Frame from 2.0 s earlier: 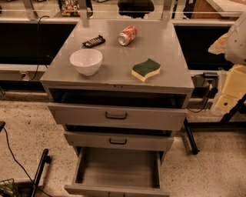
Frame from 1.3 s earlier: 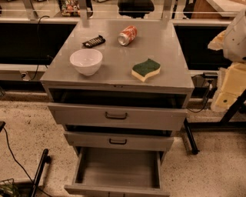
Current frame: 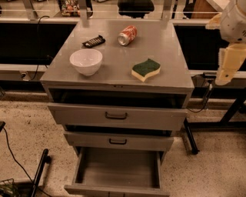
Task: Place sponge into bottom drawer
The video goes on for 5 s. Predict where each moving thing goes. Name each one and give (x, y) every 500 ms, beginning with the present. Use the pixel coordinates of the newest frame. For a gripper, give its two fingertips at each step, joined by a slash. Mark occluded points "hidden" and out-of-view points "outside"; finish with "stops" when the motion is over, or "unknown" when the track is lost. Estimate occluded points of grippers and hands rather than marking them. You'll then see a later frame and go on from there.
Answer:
green and yellow sponge: (146, 70) (146, 70) (146, 70) (146, 70) (146, 70) (147, 72) (151, 73) (163, 68) (185, 81) (190, 92) (194, 103)
robot gripper with yellow fingers: (206, 27)/(220, 83) (182, 33)/(206, 80) (158, 41)/(189, 80) (143, 51)/(174, 82) (137, 62)/(163, 84) (139, 67)/(154, 81) (144, 67)/(155, 80) (156, 62)/(166, 76) (178, 73)/(185, 89) (183, 85)/(188, 99) (188, 96)/(191, 109)

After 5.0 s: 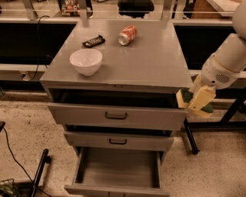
green and yellow sponge: (194, 103) (180, 120) (168, 136) (161, 147) (155, 159) (148, 164) (143, 159) (130, 162) (125, 166) stops
robot gripper with yellow fingers: (188, 96)/(191, 109) (176, 112)/(175, 124) (165, 129)/(163, 140) (159, 139)/(157, 152) (154, 151)/(151, 163) (148, 157)/(145, 169) (143, 152)/(140, 164) (131, 154)/(129, 167) (126, 158)/(123, 172) (125, 160)/(121, 174) (125, 160)/(122, 175)

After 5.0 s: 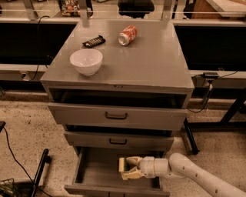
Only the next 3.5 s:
green and yellow sponge: (124, 168) (125, 170) (124, 170) (122, 170) (122, 168) (127, 170) (140, 179) (140, 179)
robot gripper with yellow fingers: (125, 160)/(122, 175) (126, 162)/(123, 176) (125, 163)/(122, 177) (124, 162)/(121, 176) (123, 161)/(121, 175) (125, 158)/(121, 176) (127, 152)/(122, 184) (127, 152)/(122, 184)

